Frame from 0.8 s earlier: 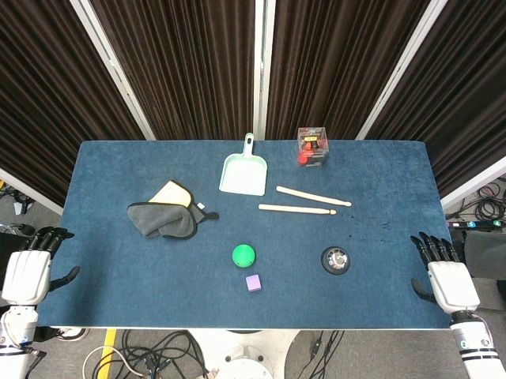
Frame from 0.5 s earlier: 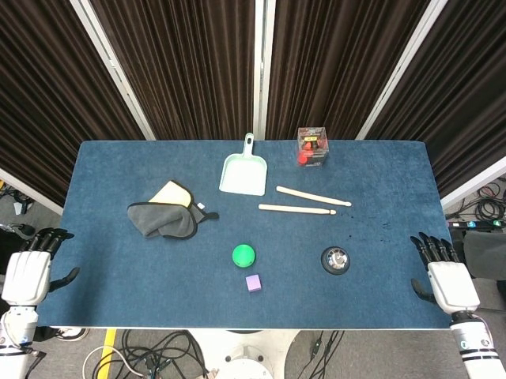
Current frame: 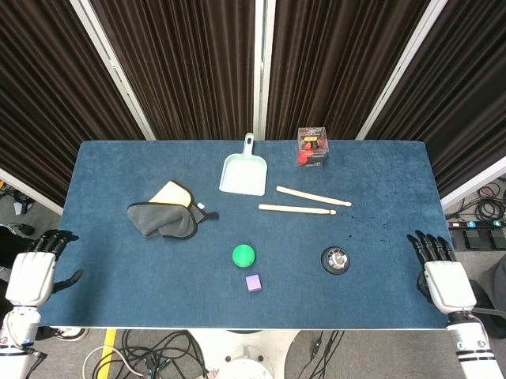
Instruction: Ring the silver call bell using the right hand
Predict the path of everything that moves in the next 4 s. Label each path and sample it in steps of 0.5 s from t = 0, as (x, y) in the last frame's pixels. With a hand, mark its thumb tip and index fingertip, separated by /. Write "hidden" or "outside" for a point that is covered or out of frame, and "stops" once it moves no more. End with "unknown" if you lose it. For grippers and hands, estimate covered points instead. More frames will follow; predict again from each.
right robot hand: (421, 272)/(408, 235) (415, 270)/(395, 235) (394, 280)/(370, 251) (376, 281)/(350, 255) (365, 279)/(340, 255) (363, 279)/(338, 255) (363, 280)/(339, 255) (364, 278)/(340, 253) (368, 268)/(343, 240)

